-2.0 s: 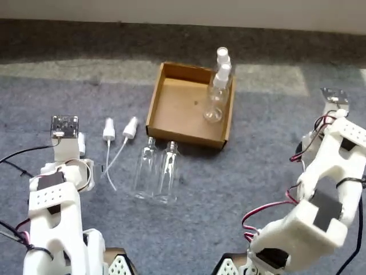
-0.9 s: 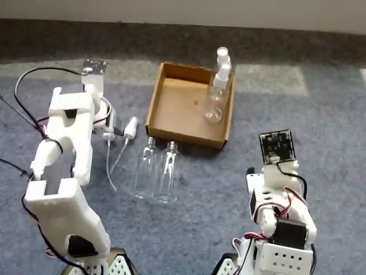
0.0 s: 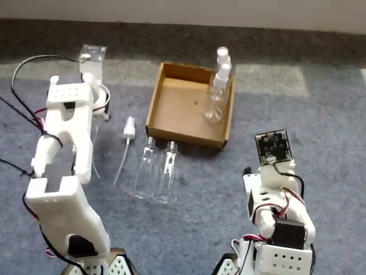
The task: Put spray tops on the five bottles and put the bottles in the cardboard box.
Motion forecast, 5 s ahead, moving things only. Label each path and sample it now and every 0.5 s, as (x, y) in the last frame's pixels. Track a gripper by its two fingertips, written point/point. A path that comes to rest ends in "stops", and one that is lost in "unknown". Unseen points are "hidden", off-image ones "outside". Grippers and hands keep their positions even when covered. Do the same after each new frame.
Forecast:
white spray top with tube: (98, 129) (85, 100) (117, 100) (167, 94) (184, 109) (192, 126) (194, 142) (194, 142) (194, 142) (195, 143) (196, 145)
clear plastic bottle: hidden hidden (180, 170) (176, 170) (185, 170) (191, 168) (195, 164) stops
left gripper: (94, 115)/(108, 117) (79, 82)/(100, 84) (105, 84)/(133, 88) (160, 76)/(184, 83) (177, 93)/(199, 100) (185, 115)/(208, 123) (184, 129)/(209, 140) (168, 106)/(199, 120) (164, 97)/(194, 109) (173, 104)/(200, 113) (180, 114)/(202, 120)
right gripper: (248, 168)/(272, 164) (212, 164)/(234, 154) (166, 170)/(188, 152) (164, 170)/(185, 151) (170, 174)/(190, 150) (176, 170)/(198, 148) (181, 163)/(205, 144) stops

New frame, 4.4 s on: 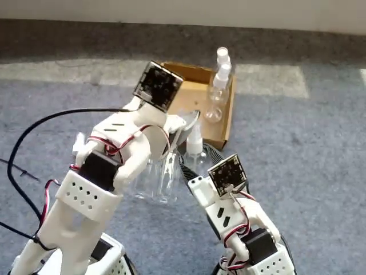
white spray top with tube: (194, 142) (196, 145) (198, 147) (203, 146) (221, 134) (240, 121) (246, 94) (235, 85) (224, 93) (221, 98) (217, 103)
clear plastic bottle: (195, 164) (195, 166) (195, 167) (199, 166) (216, 153) (233, 140) (238, 115) (229, 106) (220, 112) (217, 116) (213, 120)
left gripper: (172, 102)/(199, 112) (179, 112)/(202, 119) (185, 122)/(205, 126) (185, 130)/(202, 131) (156, 127)/(179, 129) (127, 123)/(156, 127) (112, 126)/(143, 129) (110, 128)/(141, 131) stops
right gripper: (180, 163)/(204, 144) (181, 164)/(205, 145) (182, 166)/(206, 145) (186, 163)/(211, 144) (202, 146)/(231, 133) (218, 128)/(250, 121) (222, 101)/(253, 96) (214, 93)/(243, 87) (206, 100)/(234, 93) (204, 104)/(231, 97) (201, 107)/(227, 101)

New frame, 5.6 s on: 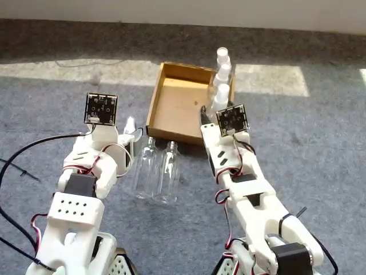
white spray top with tube: (220, 103) (225, 109) (226, 101) (226, 101) (224, 101) (220, 102) stops
left gripper: (110, 128)/(141, 130) (110, 128)/(141, 130) (110, 128)/(141, 130) (110, 128)/(141, 130) (110, 128)/(141, 130) (110, 128)/(141, 130) (110, 128)/(141, 130) (67, 123)/(99, 120) (23, 126)/(50, 119) outside outside
right gripper: (203, 107)/(230, 101) (206, 111)/(234, 105) (206, 110)/(240, 101) (206, 110)/(247, 101) (207, 109)/(253, 101) (208, 105)/(255, 96) (209, 95)/(259, 86) (180, 122)/(225, 109) (154, 151)/(193, 136) (152, 171)/(180, 157) (159, 176)/(182, 165)

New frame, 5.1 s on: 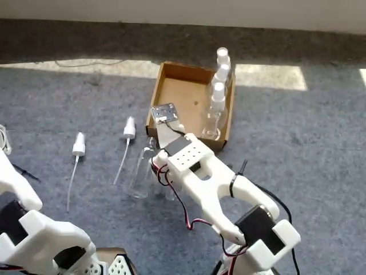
clear plastic bottle: (173, 172) (185, 167) hidden hidden hidden hidden hidden hidden hidden hidden hidden
left gripper: outside outside (69, 146)/(96, 147) (77, 152)/(103, 154) (103, 121)/(130, 124) (126, 101)/(154, 104) (136, 104)/(163, 107) (137, 105)/(160, 107) (140, 107)/(155, 109) (141, 109)/(154, 112) (142, 112)/(154, 114)
right gripper: (160, 177)/(182, 166) (176, 171)/(197, 160) (263, 176)/(285, 178) (283, 174)/(304, 179) (284, 173)/(305, 178) (284, 172)/(305, 177) stops

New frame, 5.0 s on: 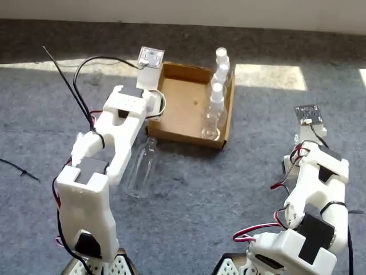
clear bottle with white spray top: (220, 76) (216, 75) (212, 75) stops
left gripper: (142, 112)/(154, 114) (142, 112)/(153, 115) (142, 113)/(153, 115) (142, 113)/(153, 116) (134, 113)/(162, 117) (119, 91)/(153, 93) (83, 73)/(118, 70) (80, 120)/(113, 121) (89, 151)/(122, 153) (96, 159)/(129, 161) (97, 160)/(130, 161)
right gripper: (285, 170)/(306, 175) (285, 170)/(306, 175) (285, 170)/(306, 175) (285, 170)/(306, 175) (285, 170)/(306, 175) (285, 170)/(306, 175) (284, 170)/(305, 175) (281, 174)/(302, 179) (281, 176)/(302, 181) (280, 166)/(302, 171) (278, 157)/(300, 162)

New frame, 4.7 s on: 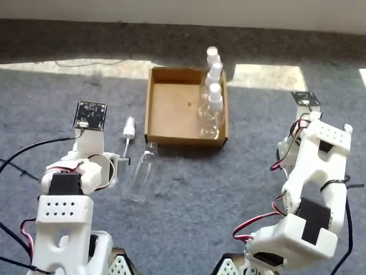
white spray top with tube: (126, 143) (126, 143) (126, 143) (126, 143) (126, 143) (126, 143) (124, 143) (121, 139) (111, 125) (94, 84) (145, 78)
clear plastic bottle: hidden hidden hidden hidden hidden hidden hidden hidden hidden (235, 145) (207, 158)
left gripper: (97, 160)/(130, 161) (97, 160)/(130, 161) (97, 160)/(130, 161) (97, 160)/(130, 161) (95, 158)/(129, 159) (106, 134)/(132, 136) (119, 126)/(135, 128) (119, 126)/(132, 128) (108, 113)/(124, 114) (86, 71)/(110, 71) (135, 65)/(163, 69)
right gripper: (279, 159)/(301, 164) (277, 156)/(299, 161) (277, 159)/(299, 163) (275, 163)/(297, 168) (283, 160)/(304, 166) (274, 170)/(296, 173) (268, 176)/(292, 177) (267, 174)/(291, 175) (258, 166)/(282, 165) (219, 141)/(247, 133) (188, 154)/(216, 140)

